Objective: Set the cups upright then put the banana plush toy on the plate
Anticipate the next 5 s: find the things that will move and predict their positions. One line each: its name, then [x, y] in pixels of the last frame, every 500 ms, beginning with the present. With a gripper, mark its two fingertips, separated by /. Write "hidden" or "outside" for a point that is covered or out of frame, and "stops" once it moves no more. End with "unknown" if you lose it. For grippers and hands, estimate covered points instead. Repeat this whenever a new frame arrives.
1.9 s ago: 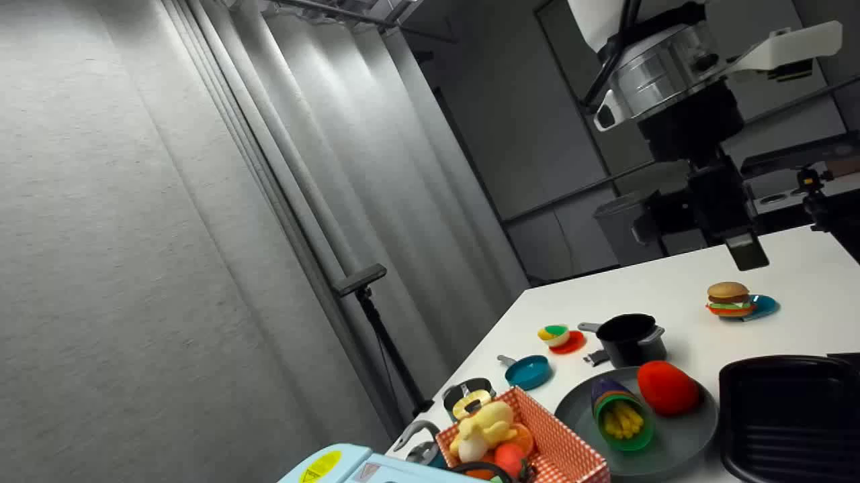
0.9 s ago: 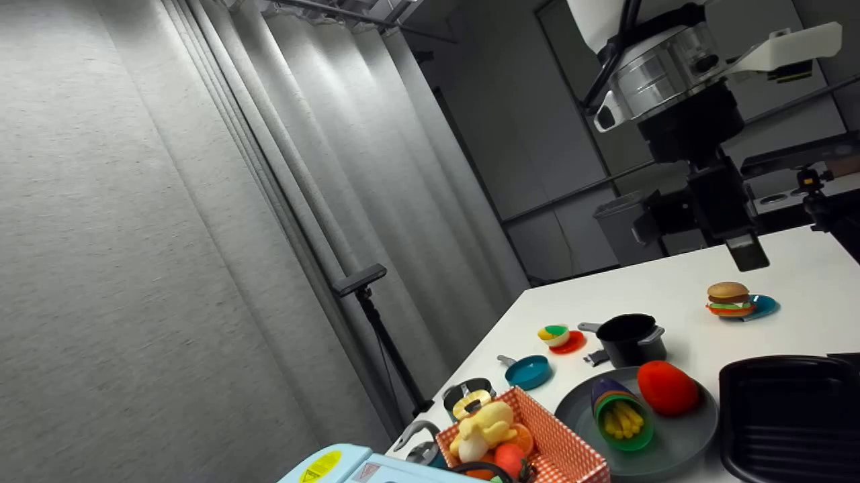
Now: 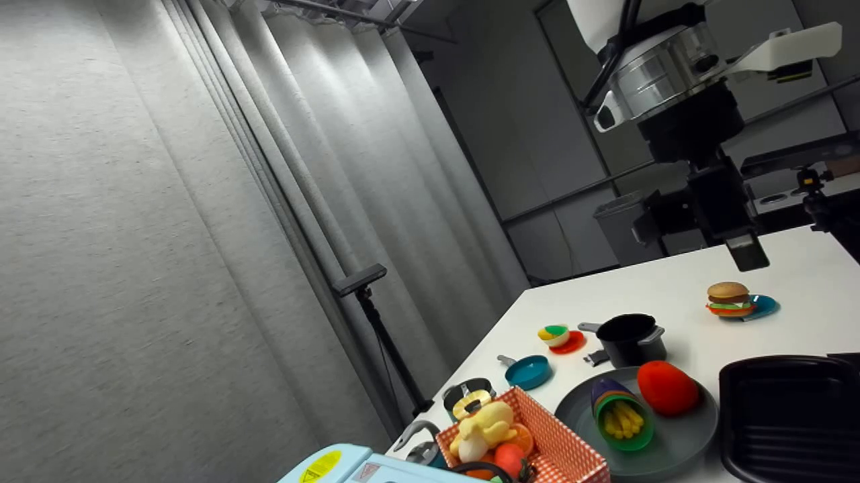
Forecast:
gripper: [745, 232]/[754, 264] [745, 232]/[754, 264] [745, 232]/[754, 264] [745, 232]/[754, 264] [745, 232]/[754, 264] [745, 232]/[754, 264] [745, 232]/[754, 264] [745, 232]/[754, 264] [746, 237]/[753, 271] [715, 258]/[717, 296] [690, 276]/[692, 317]

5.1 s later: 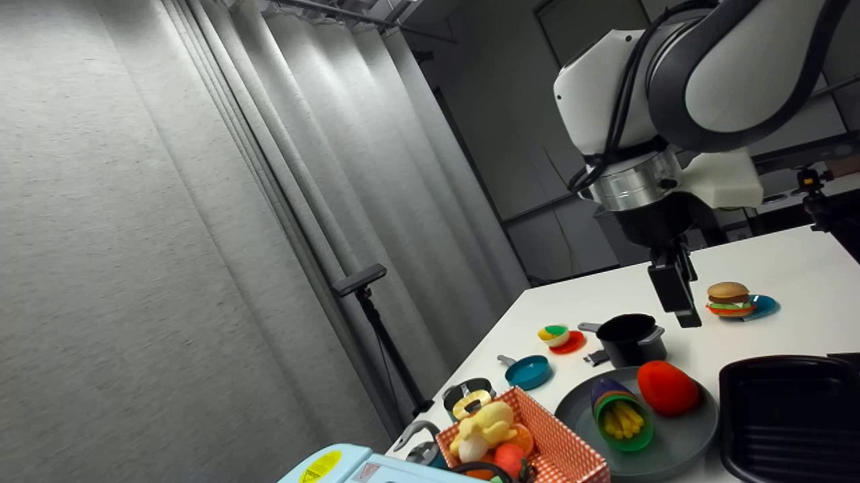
stack of colorful cups with toy fries: [621, 413] [621, 413] [621, 413] [621, 413] [621, 413] [621, 413] [621, 413] [620, 413] [619, 412] [616, 410] [603, 399]
gripper: [688, 279]/[691, 321] [670, 295]/[676, 340] [666, 300]/[671, 344] [665, 299]/[671, 345] [662, 296]/[670, 342] [639, 309]/[649, 355] [624, 336]/[636, 386] [614, 357]/[629, 408] [603, 361]/[622, 411] [599, 367]/[614, 400] [593, 375]/[596, 383]

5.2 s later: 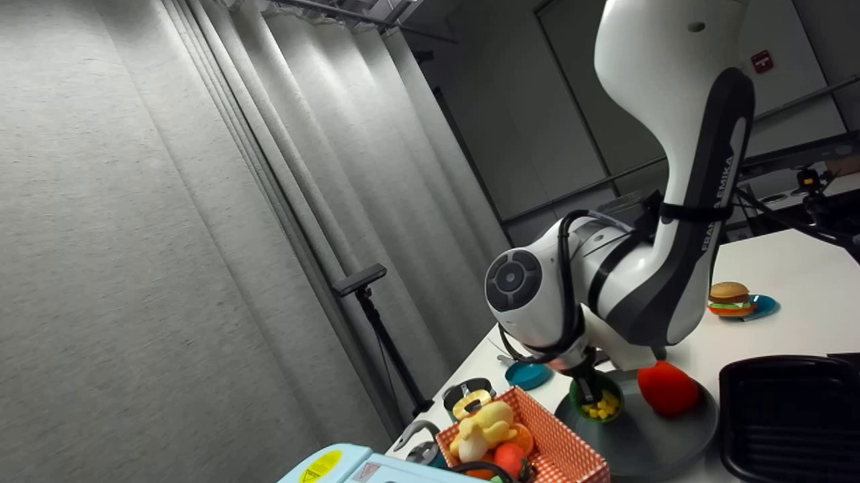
stack of colorful cups with toy fries: [598, 394] [587, 383] [576, 382] [565, 388] [570, 402] [576, 407] [580, 407] stops
gripper: [589, 373]/[592, 380] [586, 364]/[587, 371] [584, 356]/[582, 362] [575, 364]/[571, 370] [587, 381]/[582, 386] [593, 386]/[587, 390] [601, 387]/[595, 390] [619, 379]/[588, 393] [617, 355]/[576, 382] [580, 335]/[545, 369] [546, 356]/[520, 399]

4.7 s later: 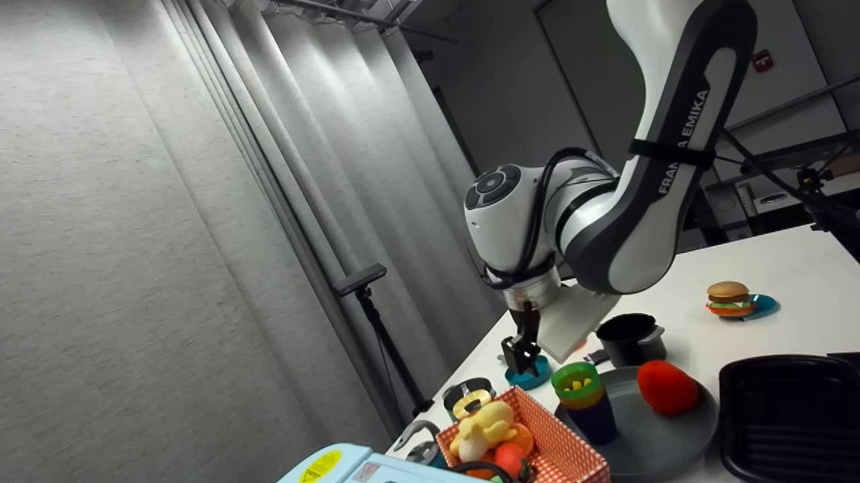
gripper: [568, 336]/[536, 372] [539, 366]/[518, 414] [539, 386]/[535, 437] [529, 388]/[529, 438] [529, 388]/[529, 438] [527, 378]/[529, 427] [506, 383]/[506, 431] [507, 408]/[506, 459] [502, 423]/[494, 475] [500, 421]/[484, 471] [512, 427]/[493, 477]

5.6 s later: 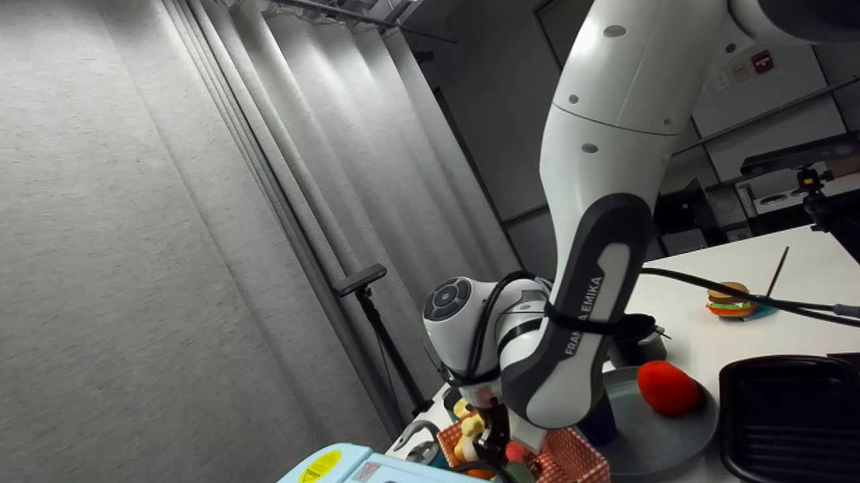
yellow banana plush toy: [480, 435] [480, 435] [481, 435] [480, 433] [478, 425] [488, 412] [502, 394] [514, 378] [523, 365] [542, 357] [560, 362]
red strawberry plush toy: [515, 456] [514, 455] [513, 455] [512, 451] [511, 441] [520, 424] [531, 404] [541, 386] [550, 372] [569, 367] [579, 371]
gripper: [527, 415]/[507, 462] [528, 419]/[509, 466] [525, 433]/[514, 460] [521, 444]/[518, 450] [517, 435]/[515, 441] [520, 415]/[518, 421] [531, 392]/[529, 398] [538, 373]/[536, 378] [542, 355]/[541, 361] [570, 358]/[568, 364] [582, 355]/[573, 380]

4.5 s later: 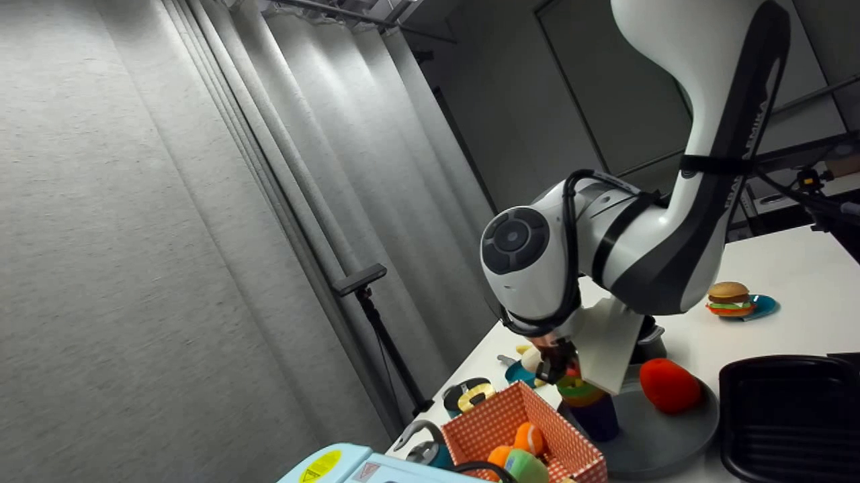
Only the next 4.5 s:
yellow banana plush toy: [542, 357] [557, 360] [606, 385] [626, 394] stops
red strawberry plush toy: [568, 366] [579, 371] [582, 379] stops
gripper: [568, 358]/[566, 363] [581, 356]/[574, 379] [584, 344]/[567, 393] [585, 344]/[568, 394] [576, 335]/[559, 385] [585, 319]/[565, 367] [619, 309]/[586, 354] [652, 301]/[606, 340] [685, 297]/[626, 326] [697, 281]/[632, 301]

